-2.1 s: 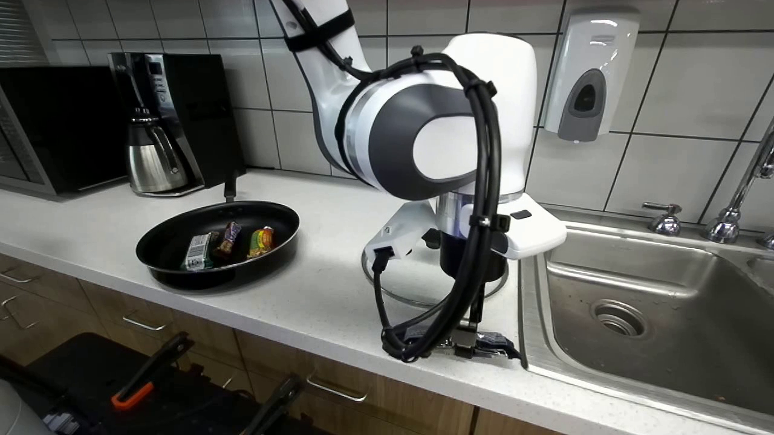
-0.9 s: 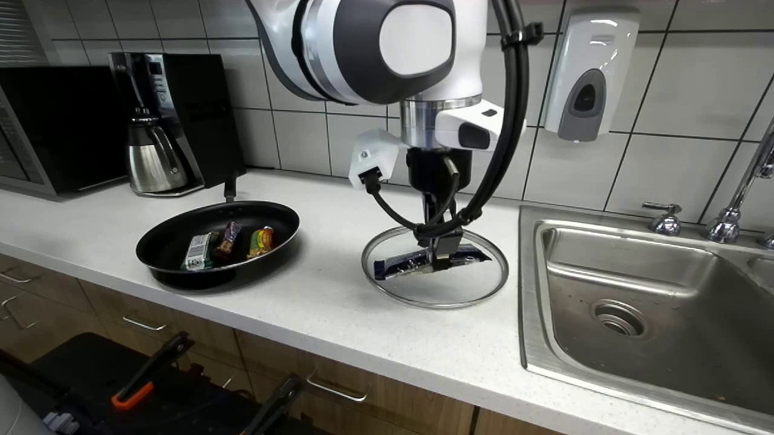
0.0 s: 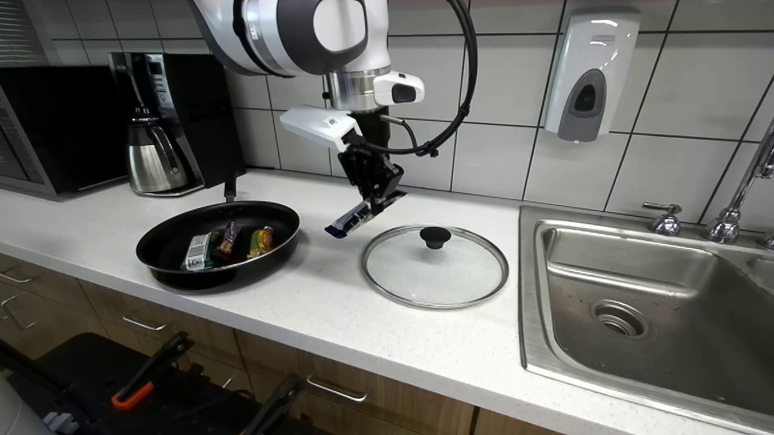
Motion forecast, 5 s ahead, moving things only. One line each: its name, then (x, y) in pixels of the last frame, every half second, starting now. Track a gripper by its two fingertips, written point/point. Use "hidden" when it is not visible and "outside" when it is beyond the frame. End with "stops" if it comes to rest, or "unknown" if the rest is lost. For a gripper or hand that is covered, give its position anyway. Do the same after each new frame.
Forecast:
dark blue wrapped snack bar: (365, 214) (313, 200) (266, 208) (237, 219) (236, 225) (234, 230) (234, 247) stops
gripper: (377, 213)/(371, 210) (329, 193)/(321, 192) (268, 202)/(259, 201) (246, 209)/(237, 209) (245, 215)/(236, 215) (241, 218)/(231, 219) (259, 214)/(224, 214) (303, 200)/(259, 200) (378, 190)/(336, 190) (432, 194)/(390, 189) (454, 209)/(413, 198)

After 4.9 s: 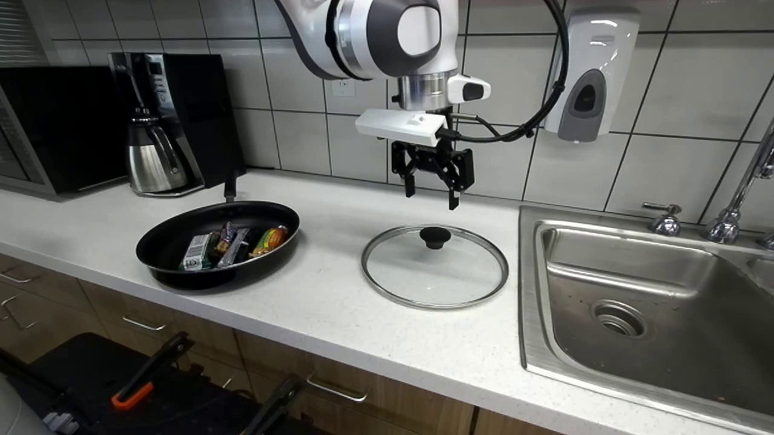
glass lid with black knob: (435, 265) (435, 265) (435, 265) (435, 265) (435, 265) (435, 265) (435, 265) (436, 265) (436, 265) (432, 261) (417, 244)
gripper: (453, 207)/(412, 198) (458, 222)/(418, 210) (458, 228)/(418, 216) (458, 228)/(418, 216) (457, 230)/(417, 218) (458, 236)/(417, 224) (458, 242)/(417, 230) (457, 245)/(417, 233) (451, 246)/(424, 237) (447, 241)/(419, 234) (436, 223)/(407, 218)

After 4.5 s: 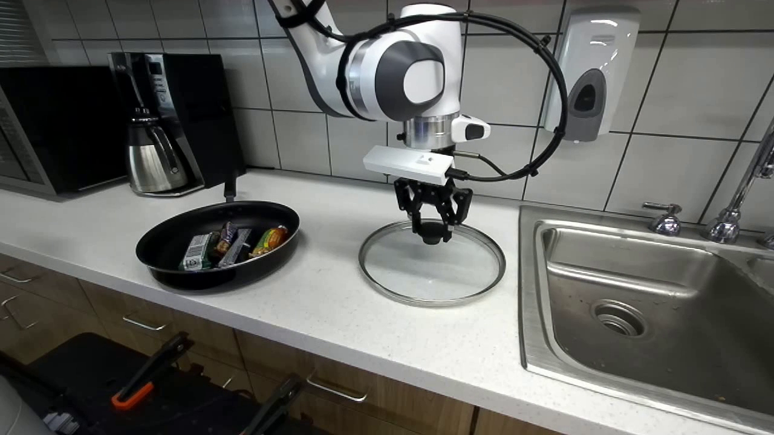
glass lid with black knob: (432, 261) (416, 243) (399, 226) (371, 221) (344, 215) (318, 209) (295, 201) (278, 202) (261, 204) (242, 205) (232, 212)
gripper: (446, 240)/(418, 233) (435, 222)/(406, 217) (416, 204)/(385, 202) (386, 197)/(356, 198) (357, 189)/(327, 193) (331, 183)/(302, 188) (309, 175)/(280, 180) (292, 177)/(262, 182) (282, 175)/(252, 181) (255, 179)/(223, 183) (246, 188)/(214, 193)

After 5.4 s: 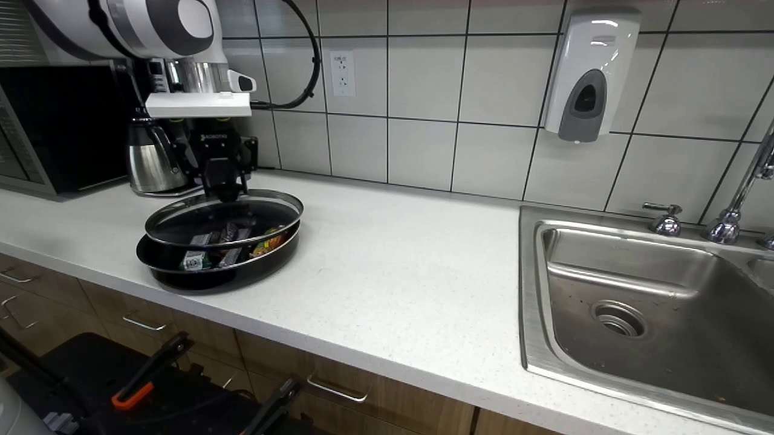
glass lid with black knob: (224, 217) (222, 218) (216, 225) (211, 230) stops
gripper: (244, 191)/(212, 195) (243, 192)/(210, 195) (237, 197)/(203, 201) (229, 204)/(193, 208) (234, 203)/(199, 206) (237, 202)/(204, 205) (237, 202)/(203, 205) (235, 202)/(201, 205) (237, 198)/(196, 201) (246, 178)/(195, 183) (267, 175)/(219, 177)

